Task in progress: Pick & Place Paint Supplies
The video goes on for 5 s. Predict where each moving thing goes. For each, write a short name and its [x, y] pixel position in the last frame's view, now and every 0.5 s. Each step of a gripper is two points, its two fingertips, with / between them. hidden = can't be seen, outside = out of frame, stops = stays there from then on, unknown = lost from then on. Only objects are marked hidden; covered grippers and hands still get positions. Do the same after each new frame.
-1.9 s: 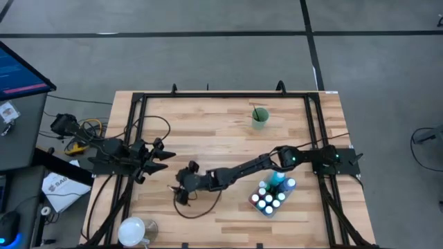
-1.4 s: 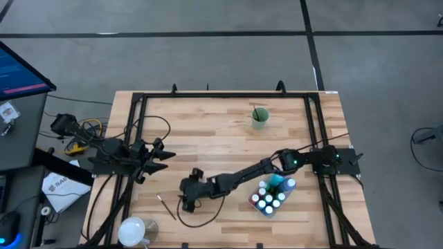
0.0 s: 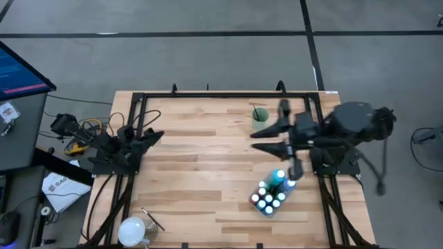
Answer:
robot's left gripper: [159, 136]/[155, 140] [160, 125]/[156, 126] [165, 122]/[161, 122] [180, 137]/[181, 138] [175, 165]/[175, 165] [156, 192]/[156, 192] [143, 206]/[143, 206] [138, 206]/[138, 206] [141, 200]/[141, 200] [139, 205]/[139, 205] [140, 207]/[140, 207]
robot's right gripper: [249, 143]/[249, 135] [285, 144]/[284, 136] [327, 113]/[326, 110] [327, 116]/[326, 113] [324, 120]/[322, 117] [323, 121]/[322, 118] [321, 123]/[320, 120] stops

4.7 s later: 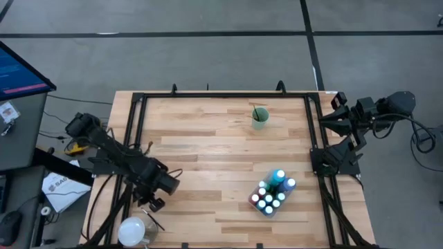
robot's left gripper: [138, 207]/[138, 207] [140, 205]/[141, 207] [136, 200]/[144, 209] [139, 206]/[139, 206] [132, 206]/[132, 206] [139, 212]/[139, 212] [154, 211]/[154, 211] [179, 183]/[179, 183] [183, 161]/[183, 161] [152, 103]/[152, 103] [136, 88]/[136, 88]

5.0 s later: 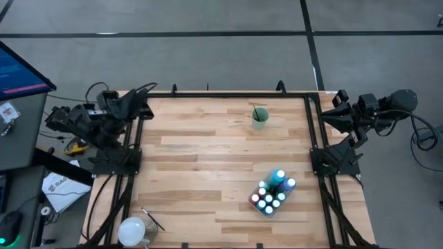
thin paintbrush: [153, 219] [153, 219] [153, 219] [153, 219] [153, 219] [153, 219] [153, 219] [153, 219] [154, 220] [161, 219] [171, 218]
robot's left gripper: [136, 88]/[136, 88] [140, 86]/[136, 86] [146, 107]/[146, 107] [181, 157]/[181, 157] [162, 190]/[162, 190] [149, 201]/[149, 201] [142, 208]/[142, 208] [141, 215]/[141, 215] [141, 214]/[141, 214] [154, 213]/[154, 213] [189, 198]/[189, 198]

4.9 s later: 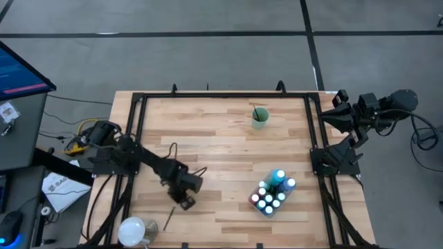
thin paintbrush: [170, 218] [176, 220] [172, 225] [167, 229] [178, 215] [200, 190] [213, 173] [208, 169] stops
robot's left gripper: [180, 202]/[180, 202] [195, 188]/[195, 188] [169, 217]/[169, 217] [158, 225]/[158, 225] [164, 227]/[164, 227] [204, 198]/[204, 198] [224, 174]/[224, 174] [187, 160]/[187, 160] [184, 171]/[184, 171] [182, 174]/[182, 174] [175, 171]/[175, 171]
robot's right gripper: [321, 117]/[320, 115] [320, 117]/[319, 114] [301, 131]/[300, 128] [303, 128]/[303, 125] [311, 121]/[310, 119] [315, 117]/[315, 114] [308, 119]/[308, 117] [260, 130]/[261, 127] [219, 149]/[219, 146] [203, 166]/[203, 164] [192, 176]/[190, 169]

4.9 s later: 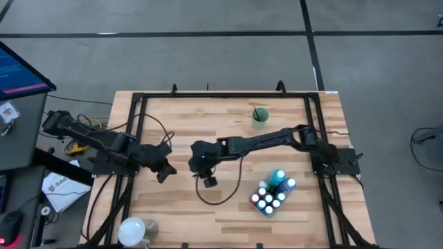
thin paintbrush: [206, 170] [206, 171] [206, 171] [206, 169] [207, 168] [207, 166] [206, 164] [206, 164] [206, 164] [208, 161] [215, 137]
robot's left gripper: [176, 172]/[176, 172] [174, 170]/[174, 170] [174, 170]/[174, 170] [175, 170]/[175, 170] [175, 170]/[175, 170] [175, 167]/[175, 167] [170, 167]/[170, 167] stops
robot's right gripper: [193, 175]/[191, 170] [190, 178]/[188, 171] [197, 177]/[194, 171] [199, 177]/[199, 177] [197, 171]/[197, 170] [197, 151]/[197, 151] [185, 168]/[184, 163] [189, 170]/[188, 163] [196, 168]/[196, 166] [197, 164]/[197, 164] [193, 134]/[193, 134]

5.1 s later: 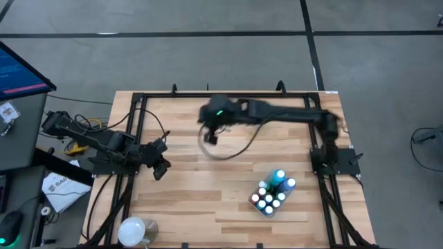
thin paintbrush: [217, 131] [258, 111] [257, 112] stops
robot's left gripper: [171, 165]/[171, 165] [174, 164]/[174, 164] [175, 162]/[175, 162] [175, 162]/[175, 162] [176, 161]/[176, 161] [179, 160]/[179, 160] [174, 141]/[174, 141] [156, 132]/[156, 132] [163, 150]/[163, 150] [172, 155]/[172, 155] [176, 158]/[176, 158]
robot's right gripper: [197, 123]/[197, 123] [242, 94]/[242, 94] [255, 92]/[255, 92] [253, 95]/[255, 92] [273, 101]/[276, 94] [296, 115]/[296, 115] [287, 123]/[287, 123] [283, 126]/[283, 126] stops

